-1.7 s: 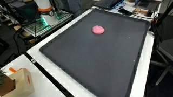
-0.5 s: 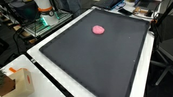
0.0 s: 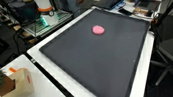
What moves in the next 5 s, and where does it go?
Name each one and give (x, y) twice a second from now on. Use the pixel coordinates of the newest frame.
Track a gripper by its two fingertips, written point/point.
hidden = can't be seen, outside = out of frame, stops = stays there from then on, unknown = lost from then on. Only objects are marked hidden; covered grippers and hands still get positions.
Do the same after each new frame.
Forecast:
thin wooden stick: hidden hidden hidden hidden hidden hidden hidden (88, 19) (92, 26) hidden hidden
gripper: outside outside outside outside outside outside (83, 8)/(83, 7) (87, 18)/(87, 16) (90, 26)/(90, 24) (95, 31)/(95, 29) (99, 33)/(99, 32)

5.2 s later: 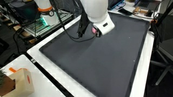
thin wooden stick: hidden (103, 30) (105, 29) (107, 26) (109, 24) (108, 24) (107, 23) (105, 23) (102, 21) (99, 19) (97, 17)
gripper: (100, 33)/(100, 32) (103, 31)/(103, 30) (106, 28)/(107, 27) (109, 25)/(109, 24) (111, 22)/(111, 21) (111, 20)/(111, 19) (109, 20)/(109, 20) (107, 20)/(107, 20) (104, 18)/(104, 18) (101, 16)/(101, 16) (99, 13)/(99, 13)

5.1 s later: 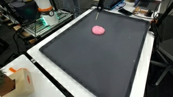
thin wooden stick: (97, 16) (97, 9) (96, 2) (97, 1) (101, 4) (100, 12) (99, 19) (99, 24) (98, 26) stops
gripper: (99, 12)/(99, 12) (99, 5)/(99, 5) outside outside outside (101, 9)/(101, 9) (99, 17)/(99, 16) (99, 22)/(99, 22) (98, 25)/(98, 24) stops

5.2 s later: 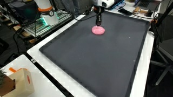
thin wooden stick: (98, 27) (99, 27) (99, 25) (100, 17) (101, 8) (101, 5) (101, 5) (100, 7) (96, 11) (92, 17) (90, 22)
gripper: (98, 26)/(98, 25) (99, 26)/(99, 25) (100, 23)/(100, 22) (101, 14)/(101, 13) (101, 3)/(101, 2) (102, 1)/(101, 0) (102, 1)/(101, 0) (101, 2)/(101, 1) (95, 8)/(95, 7) (90, 16)/(90, 14) (89, 22)/(89, 20)

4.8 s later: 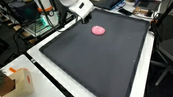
thin wooden stick: (91, 20) (90, 25) hidden hidden hidden hidden hidden (108, 24) (107, 21) (107, 18) (106, 17)
gripper: (89, 20)/(89, 18) (88, 25)/(88, 23) (88, 28)/(88, 27) (90, 30)/(90, 28) (94, 31)/(94, 29) (98, 31)/(98, 30) (103, 28)/(103, 27) (110, 22)/(110, 20) (112, 15)/(112, 14) (111, 13)/(110, 12) (107, 14)/(107, 14)

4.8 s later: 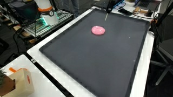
thin wooden stick: (106, 17) (104, 18) (102, 20) (101, 21) (100, 23) (101, 23) (102, 23) (103, 22) (102, 17) (101, 11) (102, 4)
gripper: (108, 13)/(108, 13) (106, 15)/(105, 15) (104, 17)/(104, 17) (103, 18)/(103, 19) (102, 19)/(102, 19) (103, 19)/(103, 20) (104, 19)/(104, 19) (105, 19)/(105, 19) (104, 15)/(104, 15) (103, 9)/(103, 8) outside

